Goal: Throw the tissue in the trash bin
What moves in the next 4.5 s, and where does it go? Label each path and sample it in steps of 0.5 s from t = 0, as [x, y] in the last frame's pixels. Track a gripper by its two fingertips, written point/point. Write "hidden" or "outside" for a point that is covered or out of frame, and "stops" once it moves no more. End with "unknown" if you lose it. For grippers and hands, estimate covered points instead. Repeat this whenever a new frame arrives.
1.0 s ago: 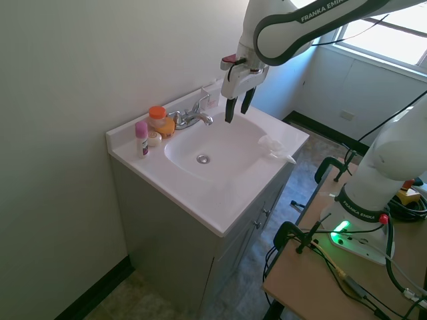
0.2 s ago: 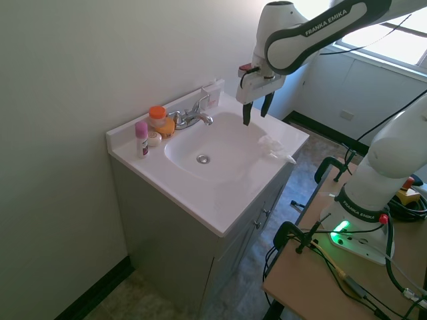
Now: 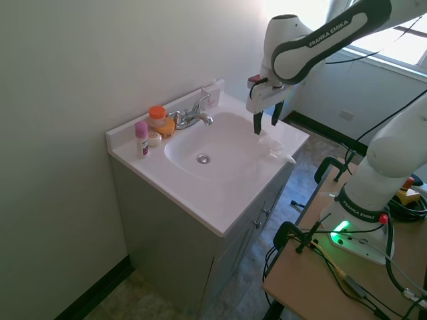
white crumpled tissue: [275, 148] [275, 148] [276, 149] [276, 150] [273, 151] [269, 120] [274, 82] [273, 89] [269, 99] [266, 102]
gripper: [273, 122]/[258, 131] [278, 135]/[265, 143] [276, 138]/[263, 147] [274, 139]/[262, 147] [268, 141]/[264, 143] [261, 131]/[261, 131] [272, 69]/[272, 69] [278, 79]/[278, 79] [272, 88]/[272, 88] [272, 88]/[268, 87]

